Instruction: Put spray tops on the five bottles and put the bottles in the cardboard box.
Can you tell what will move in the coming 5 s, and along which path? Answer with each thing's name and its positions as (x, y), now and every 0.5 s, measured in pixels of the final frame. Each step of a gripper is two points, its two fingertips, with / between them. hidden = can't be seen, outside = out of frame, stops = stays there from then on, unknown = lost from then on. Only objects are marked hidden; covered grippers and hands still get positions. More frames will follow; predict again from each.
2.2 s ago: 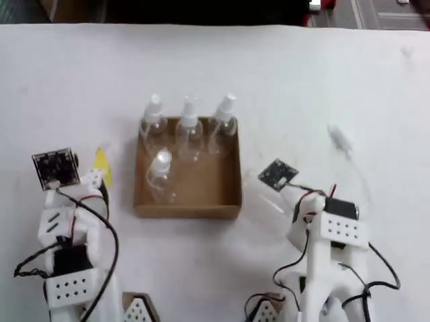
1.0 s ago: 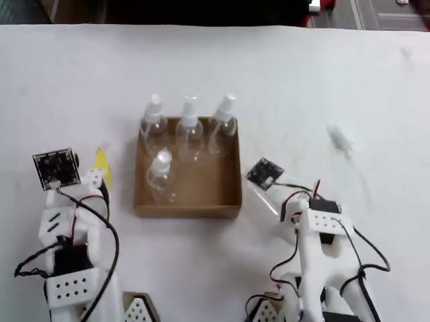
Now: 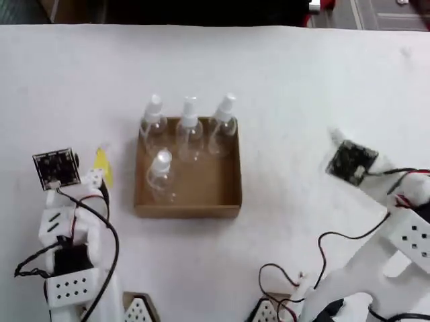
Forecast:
clear bottle without top: (353, 177) (361, 184) (341, 186) (346, 189) (359, 193) (372, 194) (378, 194) (362, 189) (345, 183) (320, 167) (313, 162)
right gripper: (359, 199)/(372, 180) (371, 203)/(380, 183) (349, 206)/(360, 186) (344, 211)/(363, 202) (333, 221)/(368, 219) (357, 220)/(385, 210) (371, 218)/(392, 202) (343, 217)/(365, 196) (320, 216)/(341, 191) (322, 212)/(332, 179) (312, 197)/(310, 162)

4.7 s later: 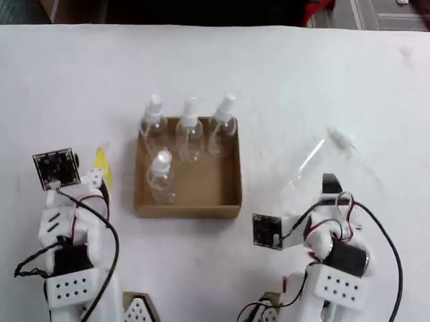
clear bottle without top: (310, 160) (314, 163) (317, 164) (320, 166) (319, 166) (317, 164) (315, 162) (311, 158) (305, 152) (313, 152) (320, 154)
left gripper: (99, 148)/(104, 148) (99, 148)/(104, 148) (98, 144)/(103, 145) (98, 144)/(103, 145) (98, 144)/(103, 145) (98, 144)/(103, 145) (98, 144)/(103, 145) (101, 145)/(106, 145) (108, 146)/(113, 147) (109, 146)/(114, 148) (101, 147)/(106, 148)
right gripper: (323, 209)/(329, 174) (304, 189)/(298, 153) (310, 189)/(302, 161) (315, 193)/(303, 170) (316, 193)/(303, 173) (316, 189)/(302, 170) (316, 190)/(301, 172) (313, 193)/(296, 173) (300, 186)/(279, 161) (291, 178)/(274, 148) (314, 178)/(301, 149)

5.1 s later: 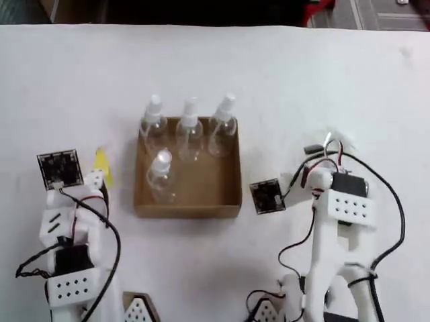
clear bottle without top: (321, 155) (323, 156) (324, 156) (312, 157) (310, 155) (307, 151) (304, 149) (301, 148) (300, 148) (302, 150) (304, 152)
right gripper: (318, 178)/(306, 150) (317, 177)/(303, 150) (322, 168)/(314, 145) (302, 164)/(308, 144) (290, 143)/(319, 144) (294, 137)/(324, 146) (291, 136)/(321, 143) (288, 135)/(318, 141) (289, 137)/(317, 142) (293, 141)/(319, 145) (296, 144)/(320, 147)

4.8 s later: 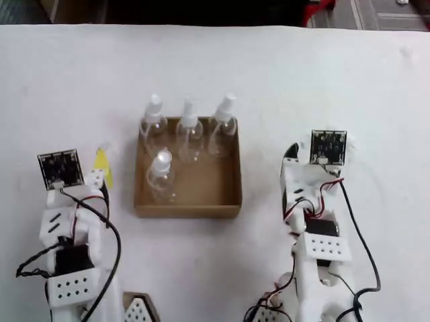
clear bottle without top: (304, 152) (304, 152) (295, 153) (303, 150) (308, 149) (306, 150) (295, 151) (290, 136) (288, 133) (288, 133) (293, 138)
right gripper: (296, 143)/(320, 146) (296, 145)/(320, 148) (282, 143)/(310, 146) (291, 138)/(319, 145) (296, 136)/(323, 145) (292, 137)/(320, 146) (282, 138)/(310, 144) (279, 123)/(307, 128) (277, 120)/(305, 125) (276, 120)/(304, 125) (279, 126)/(310, 132)

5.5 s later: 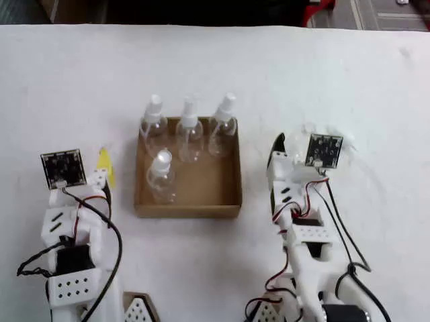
right gripper: (283, 133)/(318, 140) (294, 132)/(327, 142) (308, 134)/(337, 145) (302, 131)/(334, 138) (301, 130)/(333, 133) (297, 126)/(328, 127) (299, 125)/(327, 125) (300, 125)/(324, 125) (303, 125)/(319, 127) (304, 125)/(319, 126) (272, 153)/(289, 148)

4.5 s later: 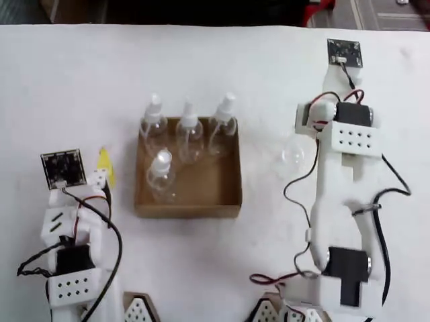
clear bottle without top: (299, 144) hidden hidden hidden hidden hidden hidden hidden hidden hidden (223, 186)
right gripper: (304, 125)/(319, 126) (272, 153)/(289, 148) (224, 182)/(238, 174) (220, 185)/(234, 177) (220, 185)/(234, 177) (218, 183)/(232, 175) (217, 183)/(233, 174) (216, 183)/(234, 173) (246, 171)/(265, 161) (284, 157)/(303, 146) (322, 142)/(342, 132)

